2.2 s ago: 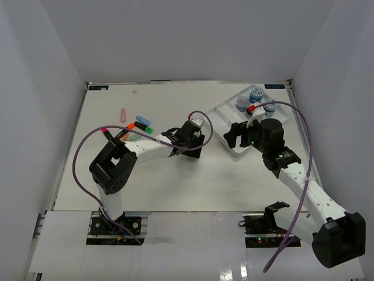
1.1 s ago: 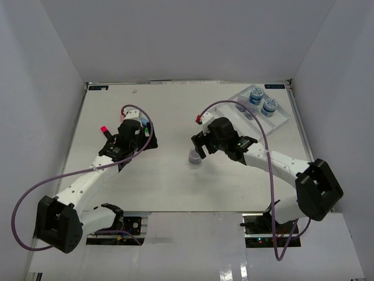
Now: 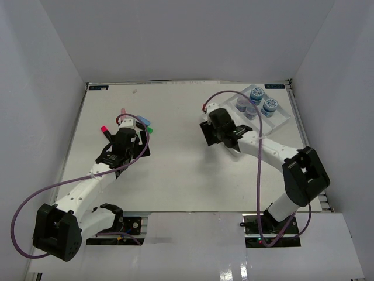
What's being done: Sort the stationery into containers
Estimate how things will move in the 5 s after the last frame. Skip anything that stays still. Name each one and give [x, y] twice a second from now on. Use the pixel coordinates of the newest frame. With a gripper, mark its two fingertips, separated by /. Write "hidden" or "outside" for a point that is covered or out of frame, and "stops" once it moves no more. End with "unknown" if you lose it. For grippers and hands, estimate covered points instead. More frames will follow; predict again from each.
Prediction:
black highlighter with pink cap: [108, 135] [108, 135] [108, 135] [108, 135] hidden [108, 135] [107, 135] hidden [165, 133] [165, 133] hidden
robot's left gripper: [127, 150]/[146, 147] [128, 149]/[146, 147] [128, 149]/[147, 147] [126, 151]/[144, 147] [105, 143]/[121, 133] [101, 141]/[114, 131] [104, 139]/[111, 134] [106, 137]/[110, 134] [147, 129]/[152, 127] [174, 137]/[178, 138] [178, 136]/[183, 138]
robot's right gripper: [209, 138]/[221, 132] [260, 117]/[273, 119] [256, 116]/[271, 119] [253, 110]/[273, 114] [232, 122]/[249, 121] [229, 129]/[245, 127] [228, 131]/[244, 128] [225, 134]/[240, 130] [204, 134]/[218, 127] [179, 127]/[194, 120] [176, 129]/[188, 126]

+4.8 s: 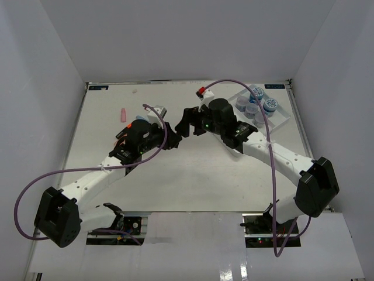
black highlighter with pink cap: hidden [181, 132] [182, 130] [235, 123] [241, 117] stops
black highlighter with orange cap: [125, 131] [125, 131] [125, 131] hidden hidden hidden hidden [125, 131] [124, 131] [124, 131] [134, 125]
small translucent orange stick: [121, 140] [121, 140] [121, 140] hidden hidden hidden hidden [122, 141] [124, 142] [126, 143] [128, 144]
robot's left gripper: [177, 136]/[182, 138] [179, 136]/[183, 137] [178, 135]/[187, 138] [152, 134]/[168, 132] [133, 138]/[151, 134] [132, 138]/[149, 134] [120, 140]/[137, 134] [116, 129]/[133, 126] [117, 130]/[131, 129] [123, 130]/[129, 129] [128, 124]/[133, 123]
robot's right gripper: [176, 128]/[190, 123] [176, 130]/[185, 129] [180, 128]/[183, 128] [232, 118]/[236, 117] [241, 114]/[243, 112] [230, 117]/[241, 111] [223, 113]/[240, 107] [215, 136]/[229, 131] [215, 137]/[228, 131] [214, 138]/[227, 132] [212, 140]/[225, 134]

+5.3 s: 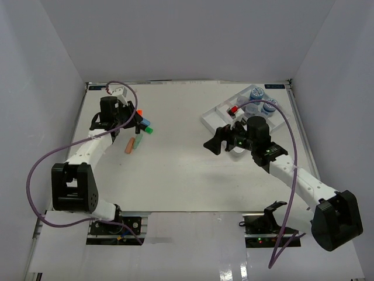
black highlighter with orange cap: [138, 122] [163, 128] [166, 127] [167, 127] [175, 128] [217, 120] [232, 117] [232, 119] stops
robot's left gripper: [137, 120]/[142, 118] [162, 126]/[166, 123] [166, 125]/[170, 122] [165, 126]/[170, 123] [163, 126]/[171, 122] [146, 121]/[164, 117] [137, 144]/[155, 143] [136, 143]/[154, 142] [137, 135]/[155, 138] [134, 121]/[149, 128] [140, 120]/[153, 128]
robot's right gripper: [204, 144]/[216, 136] [174, 143]/[187, 133] [163, 134]/[176, 128] [164, 136]/[170, 133] [170, 133]/[172, 133] [221, 126]/[223, 126] [238, 117]/[240, 116] [230, 120]/[242, 113] [230, 113]/[246, 105] [218, 136]/[232, 127] [216, 137]/[229, 127]

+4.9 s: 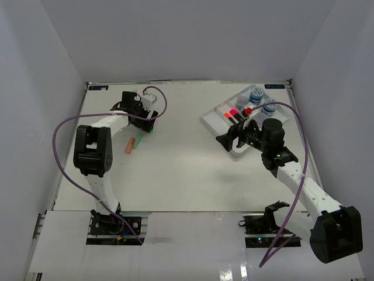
black highlighter with green cap: [143, 127] [140, 129] [141, 129] hidden hidden hidden hidden [147, 132] [162, 131] [177, 123] [184, 118]
robot's left gripper: [139, 120]/[152, 128] [141, 123]/[153, 131] [139, 124]/[152, 129] [137, 125]/[149, 134] [137, 125]/[148, 135] [137, 126]/[147, 138] [139, 127]/[149, 136] [146, 129]/[150, 132] [163, 129]/[167, 132] [180, 121]/[184, 121] [182, 116]/[186, 114]
robot's right gripper: [216, 137]/[230, 127] [216, 138]/[229, 127] [215, 138]/[229, 128] [215, 138]/[228, 128] [214, 139]/[227, 129] [213, 141]/[226, 131] [213, 141]/[225, 132] [213, 142]/[225, 132] [211, 142]/[224, 133] [193, 141]/[206, 133] [177, 130]/[190, 124]

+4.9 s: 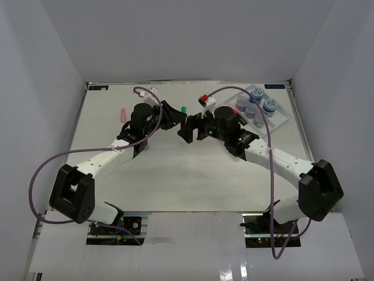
black highlighter with green cap: [183, 118] [184, 119] [198, 123] hidden hidden [238, 122] [238, 122] [238, 122] hidden [238, 122] [238, 122]
small translucent orange stick: hidden hidden hidden [129, 146] [129, 146] [129, 146] [129, 146] [130, 146] [143, 137] [165, 130] [171, 127]
robot's left gripper: [183, 117]/[186, 115] [183, 117]/[187, 115] [173, 120]/[187, 115] [135, 118]/[153, 114] [130, 135]/[149, 134] [124, 138]/[142, 136] [121, 148]/[137, 145] [129, 145]/[133, 144] [142, 136]/[146, 134] [165, 129]/[169, 127] [171, 127]/[174, 125]
robot's right gripper: [178, 132]/[192, 124] [181, 126]/[184, 125] [190, 127]/[192, 127] [234, 119]/[237, 118] [235, 124]/[244, 119] [230, 119]/[246, 111] [217, 133]/[231, 124] [215, 134]/[229, 125] [189, 145]/[201, 135] [166, 141]/[179, 132] [166, 137]/[175, 131]

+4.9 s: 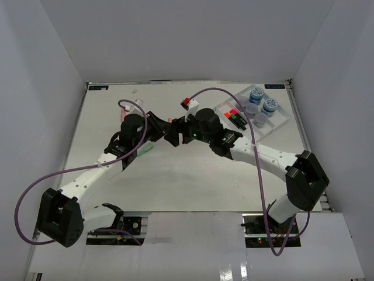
small translucent orange stick: [171, 127] [173, 126] [194, 125] [212, 129] [231, 133] hidden [231, 133] [231, 133] [231, 133] hidden hidden
small translucent green stick: [145, 149] [145, 149] [145, 149] hidden hidden [145, 149] [147, 146] [148, 144] [149, 142] [155, 141] [165, 138]
robot's left gripper: [170, 127]/[174, 125] [172, 127]/[175, 124] [159, 131]/[174, 123] [137, 150]/[152, 141] [139, 160]/[151, 147] [140, 162]/[149, 146] [138, 150]/[145, 136] [142, 143]/[148, 133] [144, 144]/[150, 136] [145, 144]/[148, 140] [156, 142]/[160, 138]
robot's right gripper: [164, 137]/[176, 130] [171, 134]/[174, 132] [195, 131]/[197, 130] [225, 129]/[228, 127] [221, 130]/[234, 123] [218, 133]/[231, 126] [217, 134]/[231, 126] [217, 133]/[231, 126] [218, 134]/[231, 127] [217, 135]/[230, 127] [194, 147]/[204, 137]

